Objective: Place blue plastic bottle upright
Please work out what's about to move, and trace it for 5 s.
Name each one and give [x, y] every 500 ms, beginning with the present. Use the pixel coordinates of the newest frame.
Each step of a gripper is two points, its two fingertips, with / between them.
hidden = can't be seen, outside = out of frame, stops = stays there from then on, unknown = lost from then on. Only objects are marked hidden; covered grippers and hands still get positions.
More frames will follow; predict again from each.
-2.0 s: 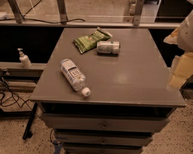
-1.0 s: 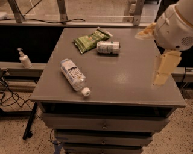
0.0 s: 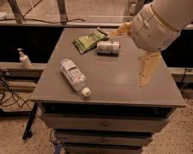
robot gripper: [108, 36]/[140, 87] [93, 41]/[134, 83] [68, 56]/[117, 79] [54, 67]/[103, 77] [43, 75]/[93, 76] [41, 78]/[90, 73] [39, 82]/[87, 69] [40, 79]/[87, 66] [44, 82]/[89, 65] [49, 85]/[90, 65] [57, 86]/[89, 68]

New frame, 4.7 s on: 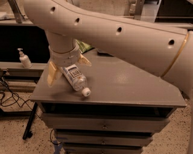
clear plastic bottle with blue label: [75, 77] [76, 76] [77, 76] [78, 76] [78, 76] [76, 68] [75, 60] [73, 54] [75, 53] [82, 50] [86, 50]
robot gripper: [50, 86]/[91, 65] [60, 85]/[88, 69] [71, 85]/[86, 72] [72, 85]/[86, 73] [72, 85]/[87, 73] [67, 73]/[86, 66] [63, 62]/[85, 58] [59, 53]/[84, 54] [63, 48]/[84, 57] [71, 43]/[88, 58] [76, 42]/[88, 60]

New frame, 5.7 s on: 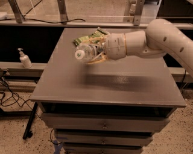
clear plastic bottle with blue label: [87, 53] [93, 55] [103, 53] [112, 51] [120, 51] [123, 58] [124, 60] [124, 60] [124, 60] [125, 60] [126, 60]
robot gripper: [81, 43]/[86, 63] [92, 45]/[90, 67] [104, 43]/[98, 63] [115, 42]/[106, 61] [124, 42]/[113, 61] [127, 48]/[118, 68] [128, 51]/[119, 70] [127, 50]/[120, 69] [126, 49]/[121, 68] [127, 50]/[123, 68] [128, 51]/[124, 68]

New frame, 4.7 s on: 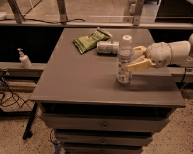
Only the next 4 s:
robot gripper: [127, 50]/[124, 68] [128, 51]/[124, 68] [128, 51]/[124, 68] [129, 53]/[124, 70] [129, 50]/[130, 77] [133, 47]/[139, 80] [147, 42]/[149, 75] [171, 33]/[167, 70] outside

